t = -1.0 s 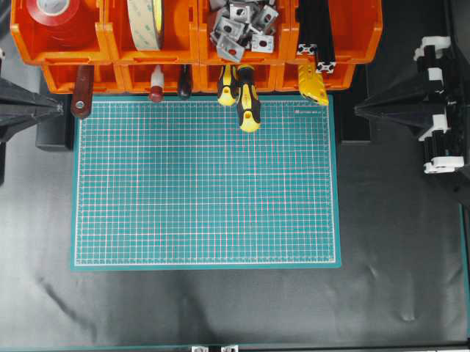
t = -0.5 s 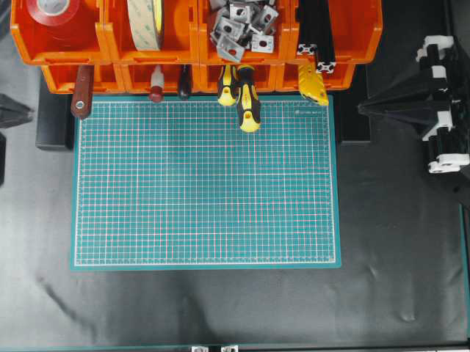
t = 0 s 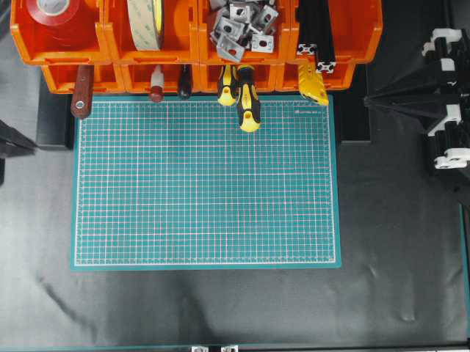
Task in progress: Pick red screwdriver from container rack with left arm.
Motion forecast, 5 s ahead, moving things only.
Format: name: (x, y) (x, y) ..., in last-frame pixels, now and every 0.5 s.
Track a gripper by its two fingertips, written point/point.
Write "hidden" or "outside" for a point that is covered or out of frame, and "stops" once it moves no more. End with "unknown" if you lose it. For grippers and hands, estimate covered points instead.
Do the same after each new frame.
scraper with reddish-brown handle: (85, 69) (85, 69) (85, 69) (85, 69) (85, 69) (85, 69) (85, 69) (87, 74) (91, 140) (153, 214) (204, 187)
robot's left gripper: (35, 139)/(33, 146) (77, 176)/(75, 181) (73, 129)/(74, 134) (74, 114)/(75, 120) (80, 94)/(86, 145) (80, 75)/(88, 126) (80, 82)/(86, 121) (82, 98)/(85, 118) (65, 169)/(65, 186) (124, 266)/(120, 277) (194, 209)/(187, 220)
robot's right gripper: (383, 88)/(382, 79) (387, 85)/(386, 75) (385, 87)/(384, 77) (383, 90)/(382, 81) (382, 91)/(381, 82) (382, 93)/(381, 84) (385, 95)/(384, 85) (390, 93)/(389, 84) (390, 95)/(389, 86) (393, 92)/(392, 83) (395, 89)/(394, 80)

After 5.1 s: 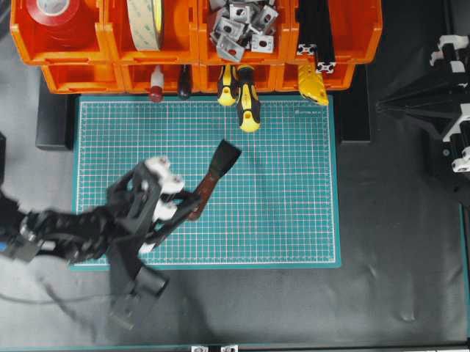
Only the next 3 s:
scraper with reddish-brown handle: (213, 179) (222, 170) (224, 168) (220, 173) (215, 177) (210, 177) (206, 180)
robot's left gripper: (201, 198)/(194, 210) (214, 186)/(207, 197) (214, 185)/(207, 196) (216, 175)/(195, 212) (196, 182)/(197, 231) (175, 177)/(187, 222) (148, 185)/(160, 232)

